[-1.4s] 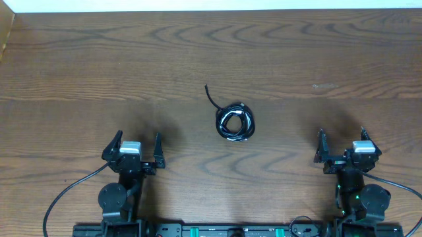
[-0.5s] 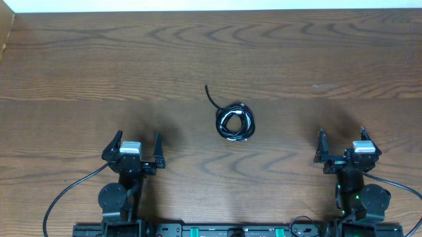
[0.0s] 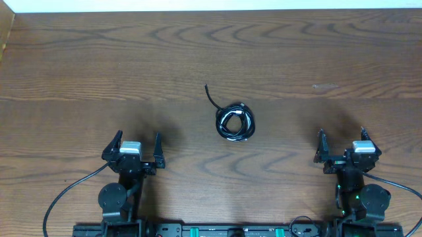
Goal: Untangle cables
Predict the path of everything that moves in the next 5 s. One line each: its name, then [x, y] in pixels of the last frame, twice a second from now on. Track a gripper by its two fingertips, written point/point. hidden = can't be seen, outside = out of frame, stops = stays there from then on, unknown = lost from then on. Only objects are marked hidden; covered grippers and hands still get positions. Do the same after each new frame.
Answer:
robot's left gripper: [123, 132]/[158, 135] [123, 132]/[158, 135] [123, 132]/[158, 135] [123, 132]/[158, 135] [123, 132]/[158, 135] [123, 132]/[158, 135] [123, 132]/[158, 135] [125, 132]/[160, 135] [133, 120]/[167, 126] [157, 91]/[191, 100] [198, 94]/[225, 103]
robot's right gripper: [322, 132]/[360, 131] [322, 132]/[360, 131] [322, 132]/[360, 131] [322, 132]/[360, 131] [322, 132]/[360, 131] [322, 132]/[360, 131] [322, 132]/[360, 131] [319, 132]/[357, 130] [306, 135]/[340, 127] [307, 119]/[340, 112] [298, 110]/[324, 107]

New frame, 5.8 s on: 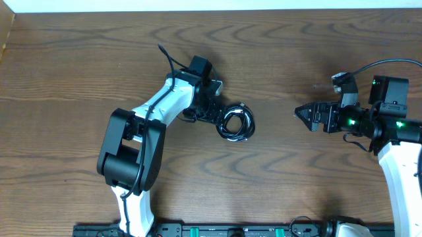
black cable: [234, 120] [235, 120] [237, 122] [241, 116] [257, 89] [250, 86] [248, 86] [241, 85] [233, 84] [226, 85] [224, 88]
white cable: [235, 122] [236, 123] [238, 124] [242, 118] [259, 90] [251, 88] [250, 88] [242, 87] [234, 85] [228, 85] [226, 89]
robot's left gripper: [204, 117]/[223, 122] [209, 117]/[226, 121] [220, 119]/[229, 122] [228, 116]/[230, 116] [243, 84]/[245, 84] [239, 83]/[240, 83] [237, 80]/[237, 81] [226, 76]/[227, 76] [219, 73]/[221, 74] [212, 83]/[214, 84] [212, 85]/[213, 85]
robot's right gripper: [296, 110]/[321, 108] [298, 109]/[324, 109] [298, 109]/[323, 110] [297, 101]/[321, 103] [278, 76]/[295, 72] [276, 73]/[289, 69] [272, 78]/[281, 73] [243, 88]/[253, 84] [253, 83]/[255, 83] [267, 94]/[267, 94] [255, 93]/[260, 93]

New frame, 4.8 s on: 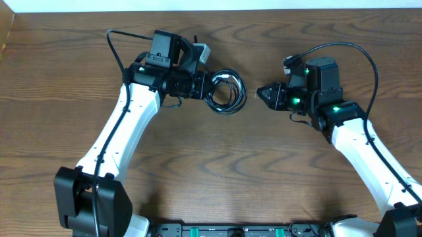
black cable: [224, 90] [225, 87] [226, 88] [226, 88] [249, 94] [252, 98] [254, 102] [257, 105] [257, 106] [267, 109] [272, 112]
white cable: [226, 90] [226, 87] [227, 88] [227, 88] [245, 100] [248, 104] [250, 107] [252, 109] [251, 112] [262, 114] [269, 116]
robot's left gripper: [211, 85]/[213, 85] [212, 84]/[213, 84] [214, 85]/[215, 85] [215, 86]/[217, 86] [200, 85]/[220, 85] [205, 84]/[226, 84] [217, 89]/[233, 89] [227, 88]/[238, 93] [238, 94]/[246, 100] [251, 100]/[253, 102] [255, 98]/[259, 103]
robot's right gripper: [258, 92]/[262, 92] [244, 89]/[249, 89] [236, 92]/[241, 92] [236, 87]/[236, 87] [241, 77]/[241, 77] [243, 78]/[243, 78] [246, 81]/[246, 81] [250, 82]/[250, 82] stops

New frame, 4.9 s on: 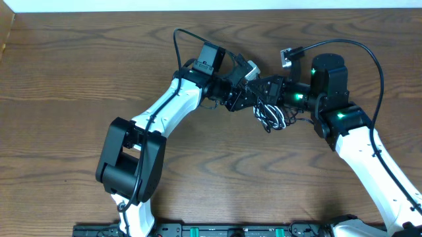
black cable: [272, 112] [270, 111] [252, 101] [246, 110] [254, 105] [260, 102] [256, 101] [252, 100] [251, 92] [255, 83] [266, 86]
white cable: [270, 116] [266, 114] [238, 105] [245, 116] [258, 120] [266, 118] [266, 118] [266, 117] [267, 116] [272, 117] [278, 117]
robot's left gripper: [256, 99]/[258, 102] [257, 100]/[257, 101] [231, 91]/[231, 91] [213, 77]/[214, 78] [210, 49]/[211, 49] outside outside outside outside [149, 16]/[150, 15] [149, 18]/[151, 18]
robot's right gripper: [249, 84]/[249, 84] [249, 85]/[249, 85] [268, 91]/[268, 91] [301, 104]/[302, 104] [299, 102]/[310, 106] [276, 86]/[292, 87] [248, 85]/[266, 80] [242, 91]/[243, 91] [258, 47]/[258, 47] outside outside

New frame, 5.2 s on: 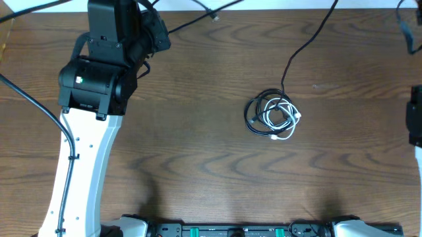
black cable: [270, 90] [286, 95] [286, 102] [288, 102] [297, 105] [305, 113] [311, 115] stops
white cable: [281, 117] [287, 122] stops
robot's left gripper: [150, 18]/[152, 18] [149, 23]/[153, 22] [149, 33]/[158, 32] [183, 57]/[194, 58] [188, 61]/[199, 63] [228, 77]/[239, 83] [256, 115]/[268, 123] [283, 130]/[296, 134] [288, 106]/[299, 118] [304, 117]/[312, 131] [309, 117]/[314, 131]
robot's right gripper: outside outside outside outside outside outside [387, 3]/[387, 3] [385, 7]/[385, 7] [384, 9]/[384, 9] stops

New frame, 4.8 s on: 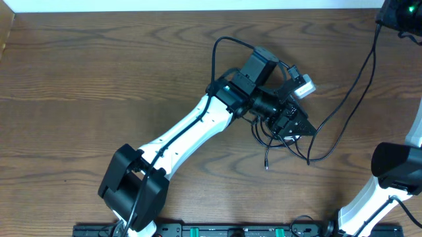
black cable: [311, 116] [311, 116] [310, 115] [292, 106] [251, 89] [239, 89] [227, 89] [222, 89] stops
white cable: [289, 122] [289, 122] [289, 122] [279, 121] [238, 114] [229, 113] [220, 112] [217, 111] stops
robot's left gripper: [309, 118]/[315, 132] [317, 127]/[321, 142] [316, 129]/[316, 130] [289, 44]/[289, 44] outside outside outside outside outside outside outside
robot's right gripper: [383, 11]/[383, 11] [383, 13]/[383, 13] [382, 13]/[382, 13] [377, 19]/[378, 19] [334, 27]/[353, 31] [303, 37]/[330, 37] [267, 48]/[287, 42] [228, 87]/[237, 71] [210, 87]/[218, 73] [227, 79]/[227, 79] [221, 77]/[234, 67]

